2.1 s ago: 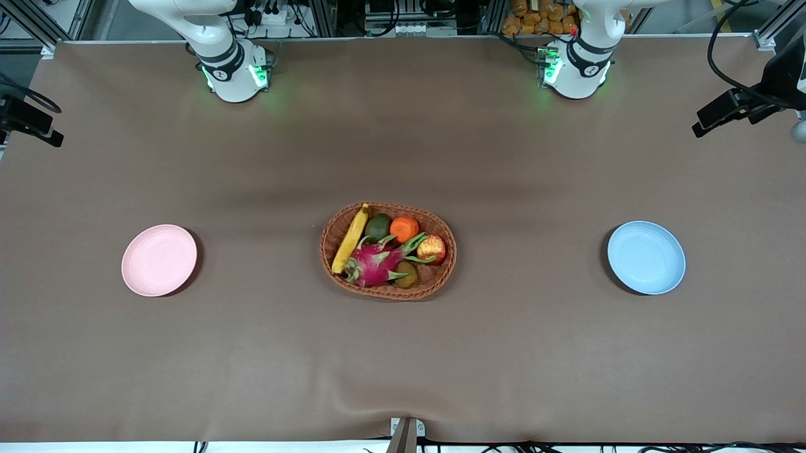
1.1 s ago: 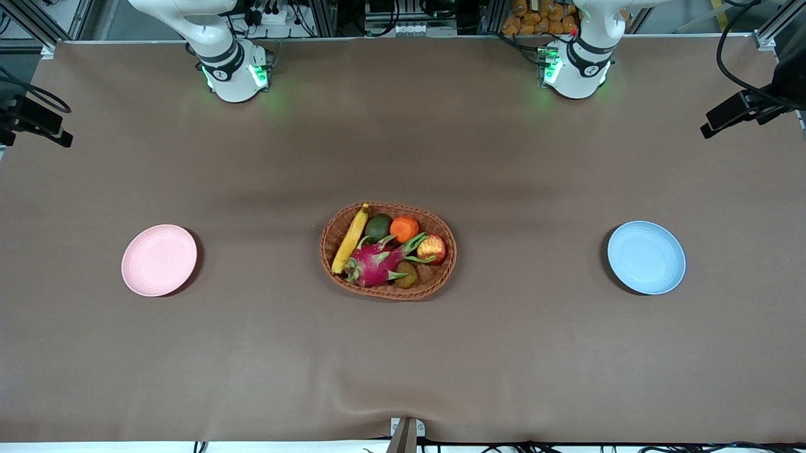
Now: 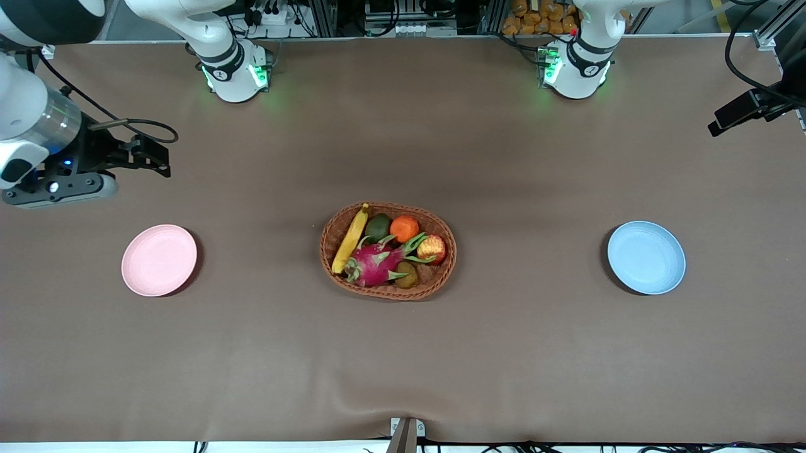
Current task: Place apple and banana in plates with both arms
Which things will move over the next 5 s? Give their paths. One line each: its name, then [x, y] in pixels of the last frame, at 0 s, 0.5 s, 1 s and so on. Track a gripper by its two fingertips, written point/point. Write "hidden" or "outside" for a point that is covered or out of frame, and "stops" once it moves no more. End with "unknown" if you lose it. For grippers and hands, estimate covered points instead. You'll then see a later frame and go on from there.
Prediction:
red-yellow apple: [431, 249] [431, 249] [431, 249] [431, 249] [431, 249] [431, 249] [431, 249] [430, 249] [430, 248] [436, 251] [497, 257]
robot's left gripper: [713, 132]/[761, 118] [670, 137]/[717, 122] [597, 178]/[636, 155] [522, 224]/[545, 192] [463, 259]/[471, 225] [447, 269]/[446, 234] [447, 265]/[441, 232] [437, 258]/[434, 225] [434, 257]/[432, 233] [436, 263]/[435, 239] [493, 264]/[495, 237]
robot's right gripper: [117, 181]/[167, 173] [214, 181]/[259, 163] [304, 196]/[340, 174] [341, 206]/[372, 185] [338, 210]/[371, 198] [346, 201]/[379, 194] [352, 212]/[384, 204] [355, 209]/[380, 203] [362, 207]/[373, 205] stops

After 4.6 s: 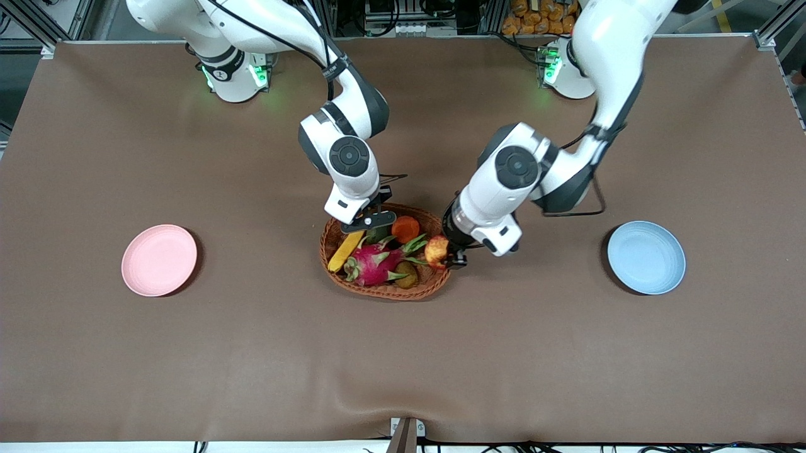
yellow banana: [350, 242] [350, 242] [350, 242] [350, 242] [350, 242] [350, 242] [347, 245] [335, 238] [279, 251] [190, 272] [143, 272]
red-yellow apple: [438, 252] [521, 259] [576, 260] [625, 260] [652, 258] [662, 256] [657, 257] [656, 259] [655, 259] [663, 261] [675, 267]
robot's left gripper: [443, 261]/[442, 237] [524, 269]/[527, 242] [598, 275]/[608, 249] [633, 273]/[646, 250] [655, 268]/[669, 246] [664, 265]/[678, 245] [656, 267]/[669, 248] [654, 267]/[666, 249] [651, 268]/[663, 252] [658, 267]/[672, 249] [677, 257]/[698, 233]
robot's right gripper: [361, 208]/[371, 206] [363, 211]/[372, 209] [356, 218]/[365, 215] [355, 219]/[364, 216] [353, 213]/[364, 212] [354, 210]/[363, 210] [353, 213]/[359, 213] [344, 195]/[350, 195] [297, 210]/[304, 210] [191, 231]/[198, 230] [127, 230]/[133, 230]

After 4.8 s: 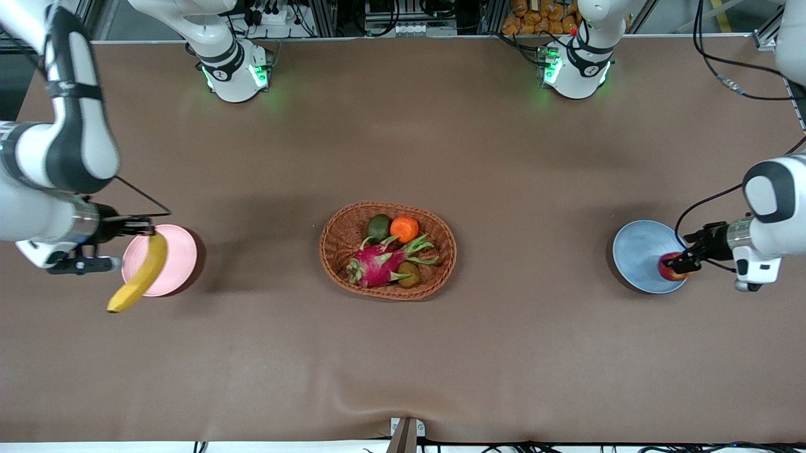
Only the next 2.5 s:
yellow banana: [142, 274] [144, 269] [146, 264] [149, 259] stops
robot's left gripper: [666, 264]/[685, 241] [683, 251]/[707, 227] [704, 232]/[735, 208] [732, 198]/[773, 176] [745, 181]/[793, 164] [741, 167]/[793, 151]
robot's right gripper: [146, 232]/[153, 231] [129, 230]/[135, 230] [127, 232]/[144, 230] [94, 245]/[131, 238] [68, 232]/[112, 223] [46, 171]/[95, 165]

